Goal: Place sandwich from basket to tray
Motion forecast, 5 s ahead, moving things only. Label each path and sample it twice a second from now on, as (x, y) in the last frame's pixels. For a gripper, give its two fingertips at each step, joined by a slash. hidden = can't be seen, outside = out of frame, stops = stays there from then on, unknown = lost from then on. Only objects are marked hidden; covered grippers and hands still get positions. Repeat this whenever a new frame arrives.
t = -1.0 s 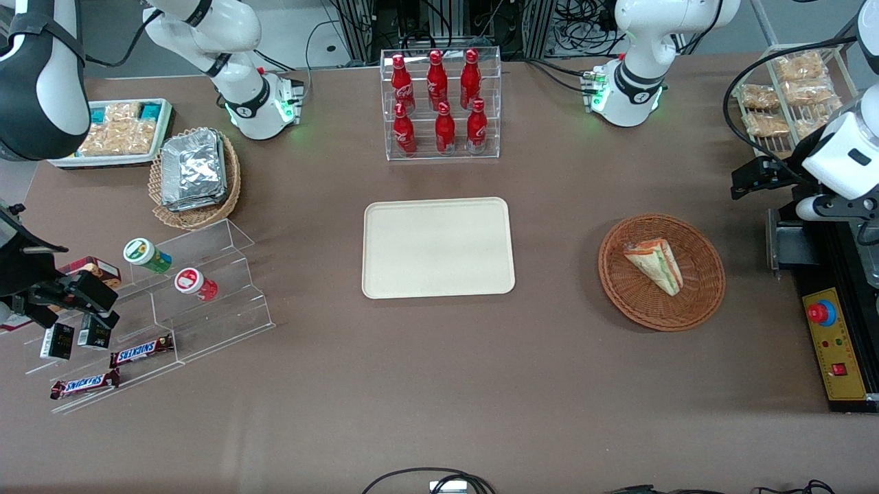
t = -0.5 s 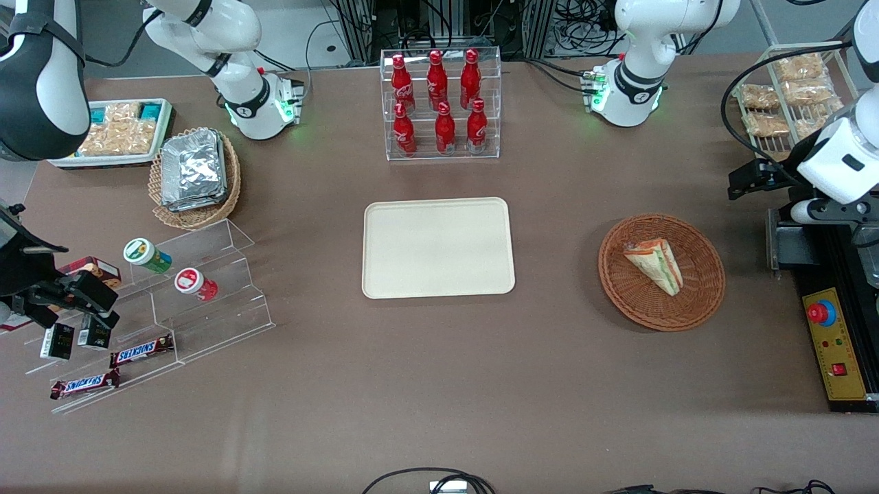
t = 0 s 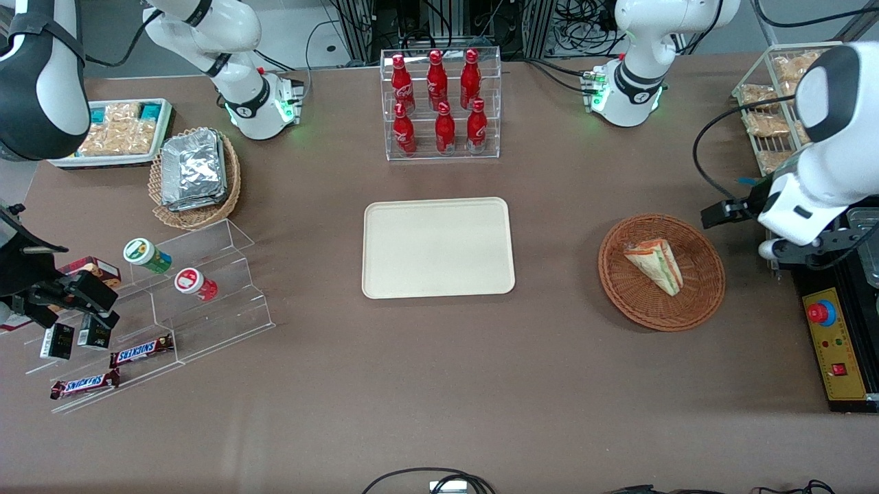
wrapped triangular sandwich: (657, 265) (657, 265) (657, 265) (657, 265) (657, 265) (657, 265) (665, 266) (665, 270) (665, 273) (634, 269) (574, 256)
gripper: (708, 223)/(756, 215) (674, 245)/(711, 229) (645, 255)/(678, 235) (646, 255)/(678, 234) (654, 260)/(681, 237) (651, 266)/(670, 245) (663, 266)/(670, 257) (681, 270)/(687, 264) (664, 270)/(672, 265) (632, 259)/(640, 255) (569, 235)/(578, 233)

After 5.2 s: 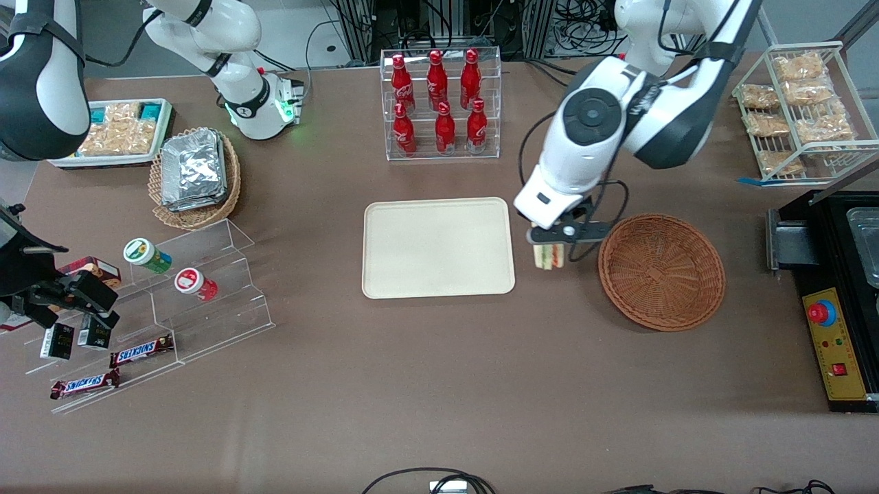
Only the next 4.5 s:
wrapped triangular sandwich: (548, 250) (499, 238) (479, 235) (477, 234) (477, 233) (477, 233) hidden hidden hidden (477, 233)
gripper: (542, 223)/(551, 223) (493, 214)/(501, 215) (474, 221)/(482, 221) (473, 222)/(478, 222) (475, 227)/(482, 227) (462, 228)/(490, 228) (471, 263)/(509, 252) (557, 300)/(594, 277) (618, 290)/(662, 268) (674, 267)/(724, 251)

